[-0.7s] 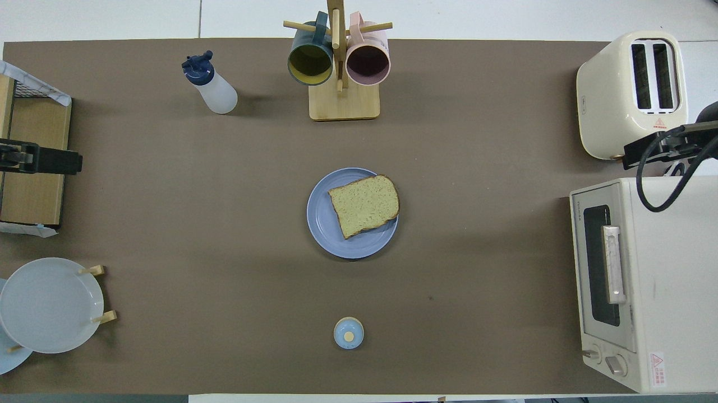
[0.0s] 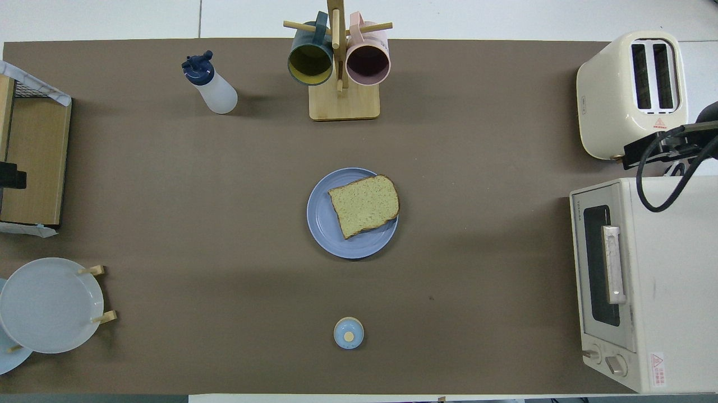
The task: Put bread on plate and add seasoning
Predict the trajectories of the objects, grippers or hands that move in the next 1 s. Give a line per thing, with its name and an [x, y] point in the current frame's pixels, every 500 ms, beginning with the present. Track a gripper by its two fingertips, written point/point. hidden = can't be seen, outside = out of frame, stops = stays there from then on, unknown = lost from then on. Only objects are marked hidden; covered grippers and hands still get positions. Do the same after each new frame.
robot's left gripper: [14, 183]/outside [78, 189]/[18, 188] [77, 178]/[13, 175]

